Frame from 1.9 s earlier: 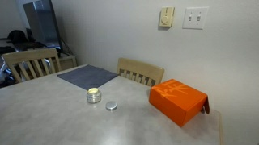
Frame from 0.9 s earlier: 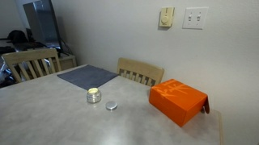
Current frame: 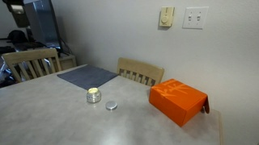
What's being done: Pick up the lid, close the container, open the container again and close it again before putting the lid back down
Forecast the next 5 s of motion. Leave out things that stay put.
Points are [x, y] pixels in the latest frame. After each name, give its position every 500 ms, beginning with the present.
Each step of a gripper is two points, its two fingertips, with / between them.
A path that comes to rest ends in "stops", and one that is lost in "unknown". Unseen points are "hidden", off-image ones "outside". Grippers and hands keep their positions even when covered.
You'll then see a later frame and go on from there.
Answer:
gripper: [27, 25]/[25, 27] [45, 34]/[39, 35] [68, 50]/[57, 45] [73, 58]/[63, 51] [80, 65]/[72, 57] [88, 82]/[81, 73] [91, 83]/[85, 75] [102, 85]/[94, 78] [110, 90]/[100, 81] [111, 92]/[103, 84] [111, 98]/[105, 91]

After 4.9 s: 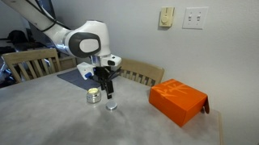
round silver lid: [111, 106] [111, 106] [111, 106] [111, 106] [111, 106] [111, 106] [111, 105] [111, 103] [109, 95] [99, 86] [93, 89]
gripper: [110, 98]/[104, 90] [116, 101]/[110, 93] [116, 107]/[110, 99] [115, 109]/[109, 100] [116, 110]/[110, 101] [115, 111]/[110, 101] [115, 110]/[110, 102] [114, 108]/[110, 102] [115, 97]/[110, 92] [103, 89]/[98, 85] [94, 91]/[89, 87]

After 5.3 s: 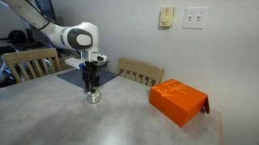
round silver lid: [89, 90] [91, 90] [93, 90] [94, 89] [93, 89] [93, 90] [94, 91] stops
gripper: [93, 92]/[88, 89] [95, 92]/[89, 89] [97, 91]/[91, 88] [99, 91]/[93, 88] [97, 91]/[89, 87] [97, 91]/[89, 88] [98, 93]/[91, 89] [100, 94]/[92, 91] [100, 95]/[92, 92] [102, 92]/[92, 89] [102, 86]/[92, 83]

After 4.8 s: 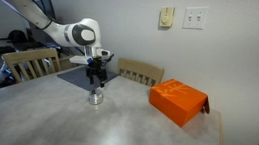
round silver lid: [96, 92] [96, 92] [96, 92] [96, 92] [96, 92] [96, 92] [96, 92] [96, 92] [96, 92] [98, 90] [104, 89]
gripper: [102, 87]/[93, 84] [101, 88]/[91, 85] [100, 92]/[90, 89] [101, 94]/[90, 90] [100, 96]/[89, 92] [101, 94]/[90, 91] [101, 94]/[92, 91] [101, 95]/[92, 92] [101, 95]/[92, 92] [103, 91]/[95, 89] [109, 90]/[101, 86]

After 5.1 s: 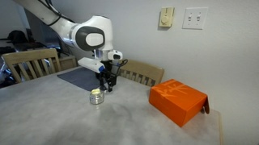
round silver lid: [105, 89] [112, 96] [113, 103] [114, 105] stops
gripper: [110, 91]/[102, 87] [117, 99]/[110, 93] [117, 106]/[110, 101] [119, 108]/[112, 103] [120, 109]/[113, 103] [121, 108]/[114, 102] [123, 107]/[114, 100] [124, 99]/[115, 93] [125, 99]/[116, 92] [122, 104]/[113, 96] [119, 107]/[111, 99]

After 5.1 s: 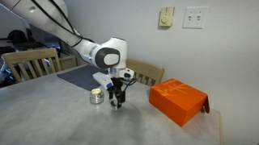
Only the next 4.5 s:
gripper: [119, 108]/[111, 100] [118, 109]/[111, 102] [115, 107]/[112, 104] [114, 101]/[113, 99] [119, 101]/[112, 96] [123, 102]/[114, 96] [124, 102]/[115, 96] [124, 105]/[115, 99] [125, 106]/[116, 99] [124, 105]/[117, 100]

